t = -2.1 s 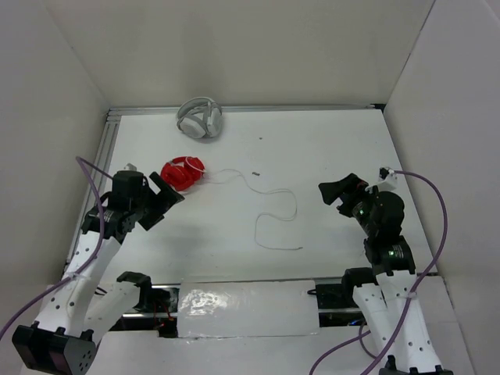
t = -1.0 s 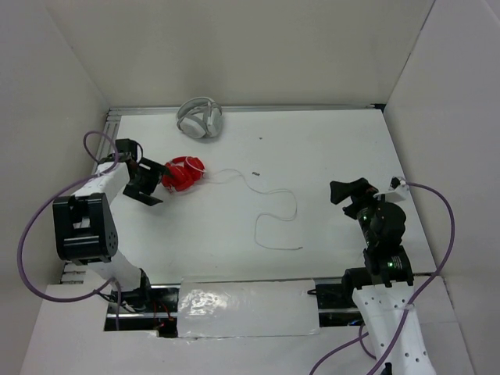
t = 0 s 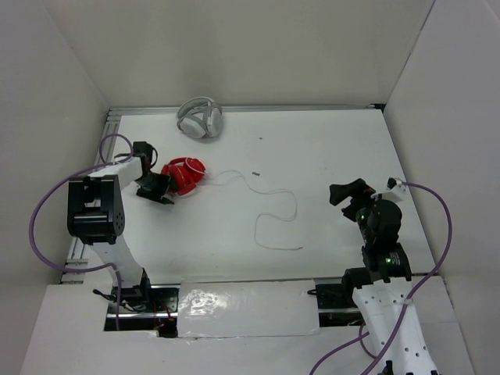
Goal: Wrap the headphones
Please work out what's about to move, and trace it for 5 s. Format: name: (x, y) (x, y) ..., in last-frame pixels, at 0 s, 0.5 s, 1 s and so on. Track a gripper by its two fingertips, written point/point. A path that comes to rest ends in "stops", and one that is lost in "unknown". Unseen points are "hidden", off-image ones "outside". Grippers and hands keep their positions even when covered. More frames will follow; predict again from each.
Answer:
red headphones: (184, 175) (184, 175) (198, 161) (215, 165) (220, 168) (218, 164) (230, 184) (240, 209) (240, 210) (242, 198) (232, 169)
white headphone cable: (259, 202) (259, 202) (258, 205) (259, 209) (259, 211) (257, 210) (264, 209) (268, 206) (261, 206) (254, 212) (245, 207)
robot's left gripper: (172, 204)/(177, 192) (172, 196)/(173, 193) (178, 151)/(180, 150) (201, 161)/(204, 161) (205, 163)/(207, 163) (198, 160)/(200, 160) (206, 185)/(209, 185) (222, 207)/(224, 208) (224, 205)/(225, 207) (225, 187)/(227, 188) (217, 157)/(219, 158)
robot's right gripper: (332, 185)/(351, 198) (328, 188)/(348, 199) (278, 215)/(302, 209) (260, 204)/(286, 191) (243, 209)/(262, 189) (243, 200)/(243, 200) (262, 177)/(262, 177) (272, 147)/(272, 147) (255, 162)/(255, 162) (231, 184)/(232, 183) (222, 191)/(222, 191)

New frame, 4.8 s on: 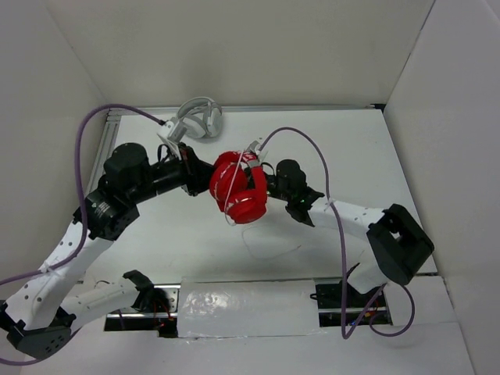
red headphones: (238, 186) (225, 151) (197, 124) (187, 131) (200, 158) (223, 185) (231, 206) (229, 210) (234, 215) (234, 222) (230, 230)
white headphone cable: (250, 209) (240, 204) (225, 186) (223, 189) (235, 199) (245, 193) (249, 182) (255, 181) (273, 173) (277, 175) (273, 186)
robot's left gripper: (225, 172)/(227, 173) (206, 139)/(208, 140) (185, 116)/(188, 115) (166, 142)/(168, 141) (171, 170)/(174, 168) (198, 177)/(201, 176) (215, 193)/(218, 194) (211, 190)/(214, 192) (218, 200)/(221, 202) (219, 205)/(221, 206) (214, 212)/(216, 214)
robot's right gripper: (224, 186)/(225, 185) (220, 200)/(220, 200) (221, 252)/(221, 252) (240, 232)/(240, 232) (246, 212)/(246, 212) (252, 165)/(252, 165) (264, 141)/(264, 141) (274, 155)/(274, 155) (301, 109)/(301, 109) (302, 116)/(302, 116) (306, 145)/(306, 145)

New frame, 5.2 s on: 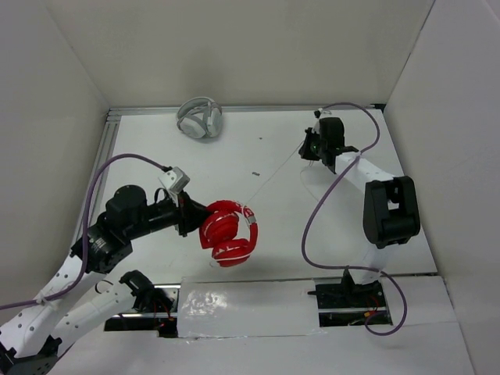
red headphones: (228, 233) (233, 221) (234, 215) (221, 165) (203, 141) (200, 142) (203, 149) (206, 153) (210, 166) (231, 201) (241, 223)
white headphone cable: (272, 190) (267, 192) (254, 206) (237, 221) (240, 206) (252, 202) (249, 204) (250, 205) (249, 205) (256, 215) (256, 205)
robot's left gripper: (213, 211)/(215, 213) (217, 203)/(219, 204) (211, 207)/(214, 207) (198, 172)/(200, 171) (183, 144)/(185, 143) (178, 142)/(180, 141) (183, 148)/(186, 148) (186, 151)/(188, 151) (185, 157)/(187, 156) (219, 189)/(221, 190) (228, 202)/(230, 204)
robot's right gripper: (300, 151)/(300, 151) (289, 144)/(289, 144) (259, 168)/(259, 168) (227, 241)/(227, 241) (271, 245)/(271, 245) (309, 208)/(309, 208) (259, 212)/(282, 199) (232, 198)/(248, 178) (246, 196)/(246, 196) (239, 169)/(239, 169) (258, 153)/(258, 153)

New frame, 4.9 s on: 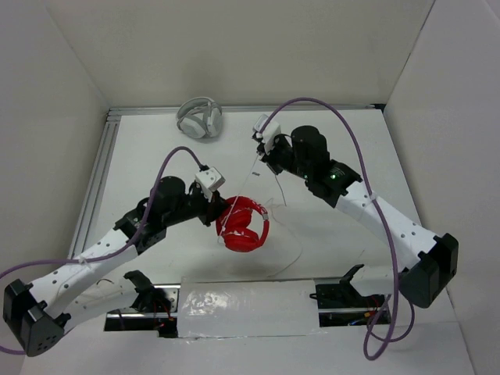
red headphones: (242, 224) (237, 217) (240, 196) (238, 191) (235, 192) (230, 168) (225, 146) (222, 129) (217, 123) (223, 165) (255, 202)
white headphone cable: (256, 203) (254, 212) (251, 209) (248, 205) (244, 203) (239, 197) (231, 194) (229, 186) (224, 182) (238, 200) (270, 201)
robot's left gripper: (229, 204)/(231, 206) (220, 196)/(222, 198) (217, 177)/(220, 178) (214, 173)/(217, 174) (211, 174)/(213, 175) (210, 166)/(212, 166) (196, 134)/(198, 134) (189, 116)/(192, 116) (186, 119)/(189, 118) (194, 159)/(197, 159) (231, 185)/(234, 187)
robot's right gripper: (258, 151)/(258, 151) (252, 189)/(252, 189) (242, 203)/(242, 203) (245, 204)/(245, 203) (253, 188)/(255, 187) (231, 219)/(237, 212) (231, 229)/(231, 229) (240, 238)/(240, 238) (237, 242)/(237, 242) (266, 215)/(266, 215) (290, 169)/(293, 168)

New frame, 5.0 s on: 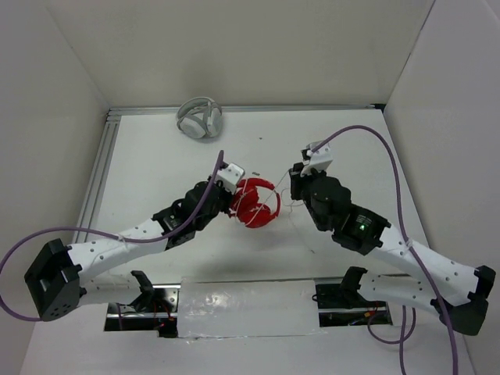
red headphones: (255, 202) (256, 229) (244, 247) (239, 240) (233, 203) (244, 194) (247, 187) (246, 183) (245, 182) stops
white headphone cable: (270, 201) (270, 200) (258, 205) (243, 216) (216, 210) (236, 199) (236, 187) (235, 185) (233, 183) stops
robot's left gripper: (231, 185)/(234, 187) (239, 208)/(241, 210) (233, 217)/(234, 220) (229, 207)/(231, 211) (213, 159)/(216, 163) (228, 157)/(230, 161) (228, 148)/(231, 152) (227, 146)/(229, 150) stops
robot's right gripper: (290, 169)/(293, 168) (278, 158)/(281, 157) (288, 151)/(292, 150) (274, 169)/(274, 169) (266, 178)/(271, 177) (269, 193)/(284, 181) (271, 196)/(290, 187) (265, 207)/(284, 195) (264, 212)/(282, 201) (259, 215)/(275, 200) (249, 210)/(249, 210)

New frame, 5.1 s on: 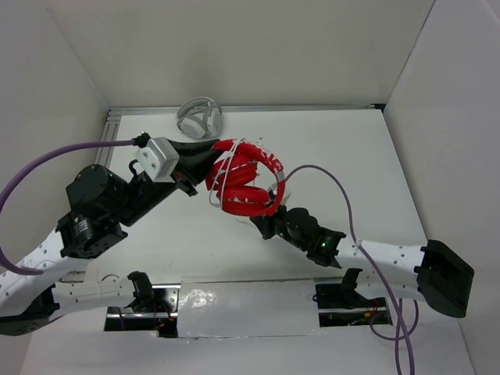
red headphones: (245, 178) (243, 143) (245, 113) (240, 140) (248, 186) (251, 225) (253, 249) (257, 259) (251, 239) (250, 238) (245, 172)
white headphone cable: (233, 180) (235, 164) (237, 156) (242, 178) (253, 192) (258, 208) (259, 219) (254, 217) (256, 213) (244, 221) (237, 187)
robot's left gripper: (221, 141)/(224, 145) (212, 111)/(216, 114) (212, 87)/(216, 88) (202, 121)/(205, 121) (226, 173)/(229, 174) (234, 209)/(236, 211) (245, 228)/(246, 231) (250, 234)/(251, 237) (237, 214)/(239, 217) (237, 208)/(239, 211) (217, 159)/(220, 160)
robot's right gripper: (250, 217)/(250, 217) (252, 238)/(252, 238) (236, 269)/(236, 269) (252, 252)/(252, 252) (283, 203)/(283, 203) (298, 175)/(298, 175) (292, 150)/(292, 150) (274, 147)/(274, 147) (287, 171)/(287, 171) (248, 199)/(248, 199) (241, 224)/(241, 224)

